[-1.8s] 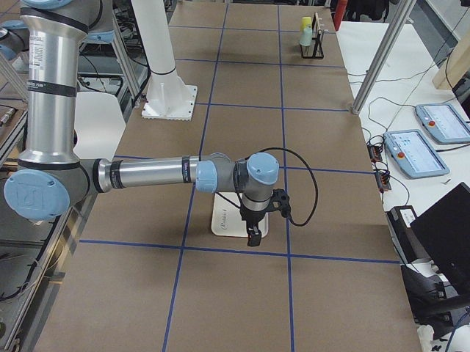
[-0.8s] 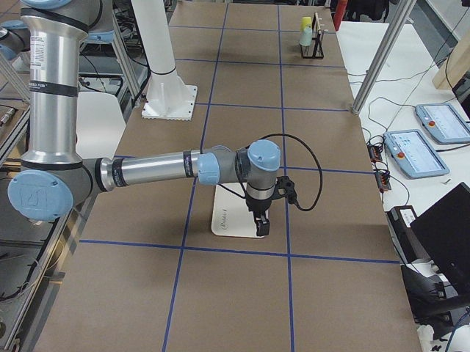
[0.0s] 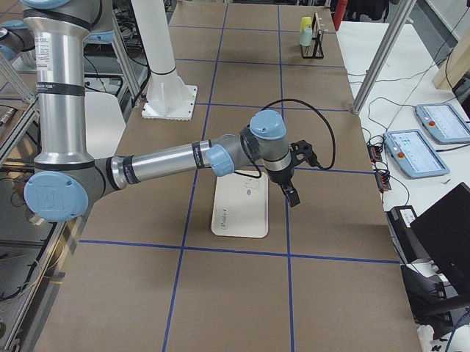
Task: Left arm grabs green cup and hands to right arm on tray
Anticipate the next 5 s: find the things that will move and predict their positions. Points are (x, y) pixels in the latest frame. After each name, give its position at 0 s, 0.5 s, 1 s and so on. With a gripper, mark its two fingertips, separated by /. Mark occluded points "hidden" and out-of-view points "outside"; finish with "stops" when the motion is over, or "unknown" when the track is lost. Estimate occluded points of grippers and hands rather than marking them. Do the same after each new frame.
pale green cup: (306, 37) (306, 37) (306, 37) (306, 37) (306, 37) (306, 37) (306, 37) (306, 37) (307, 36) (310, 31) (314, 24)
robot's left gripper: outside outside/(297, 5) (306, 15)/(302, 20) (309, 26)/(305, 33) (310, 31)/(306, 39) (310, 32)/(306, 40) (309, 33)/(305, 41) (309, 33)/(305, 41) (309, 34)/(306, 40) (312, 30)/(309, 36) (316, 20)/(313, 26)

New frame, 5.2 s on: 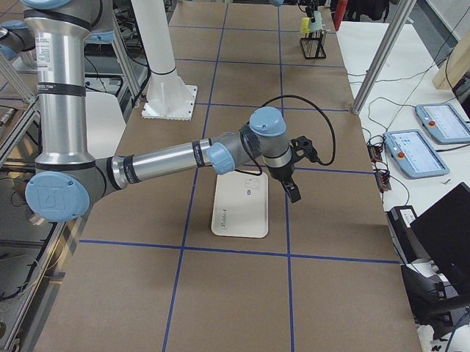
pale green cup: (315, 21) (315, 15) (307, 15) (294, 17) (283, 18) (273, 14) (263, 10) (256, 9) (252, 9) (249, 9) (248, 9)
robot's left gripper: (317, 16)/(314, 22) (316, 12)/(314, 17) (311, 17)/(311, 19) (300, 20)/(301, 19) (281, 21)/(282, 17) (272, 16)/(273, 8) (262, 13)/(263, 2) (257, 12)/(258, 1) (253, 12)/(253, 1) (248, 13)/(249, 1) (247, 14)/(247, 2)
robot's right gripper: (282, 181)/(294, 200) (284, 174)/(296, 194) (293, 144)/(301, 165) (297, 105)/(302, 128) (294, 68)/(297, 92) (282, 37)/(285, 62) (262, 18)/(265, 41) (247, 6)/(249, 26) (245, 1)/(247, 21) stops

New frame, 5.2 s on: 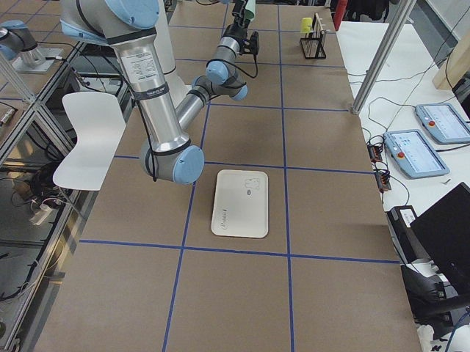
pale green cup: (248, 9) (246, 9) (246, 9) (246, 9) (246, 9) (245, 9) (246, 10) (246, 11) (246, 14) (255, 25) (272, 51)
robot's left gripper: (247, 14)/(247, 2) (245, 15)/(246, 4) (245, 16)/(246, 4) (245, 16)/(246, 4) (245, 16)/(246, 4) (245, 16)/(246, 4) (245, 16)/(246, 5) (245, 15)/outside (250, 14)/outside (257, 16)/(259, 0) (261, 21)/(263, 7)
robot's right gripper: outside/(248, 20) outside/(249, 18) (248, 1)/(249, 17) (247, 2)/(249, 15) (247, 3)/(248, 14) (248, 7)/(249, 13) (248, 7)/(248, 12) (247, 9)/(247, 11) (245, 8)/(245, 10) (252, 18)/(252, 19) (275, 41)/(275, 42)

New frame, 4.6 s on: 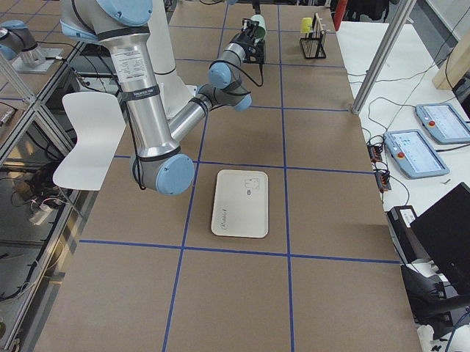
pale green cup: (257, 27) (275, 57) (286, 86) (282, 112) (278, 139) (272, 162) (262, 175) (252, 188) (244, 198) stops
robot's left gripper: (258, 16)/(259, 0) (263, 23)/(265, 10) (274, 28)/(276, 23) (279, 20)/(278, 23) outside/(275, 6) outside outside stops
robot's right gripper: (256, 22)/(256, 23) (280, 47)/(280, 48) (294, 80)/(294, 80) (292, 124)/(292, 125) (282, 144)/(282, 144) (271, 153)/(271, 153) (253, 167)/(253, 168) (244, 182)/(244, 182) (246, 189)/(246, 190) (250, 177)/(250, 188) (256, 174)/(259, 193)

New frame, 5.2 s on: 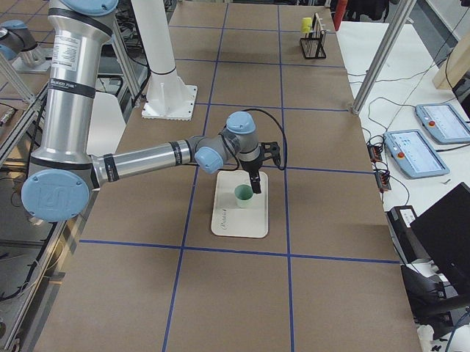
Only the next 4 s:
robot's right gripper: (257, 180)/(261, 199) (246, 217)/(250, 240) (232, 240)/(233, 266) (232, 242)/(231, 267) stops

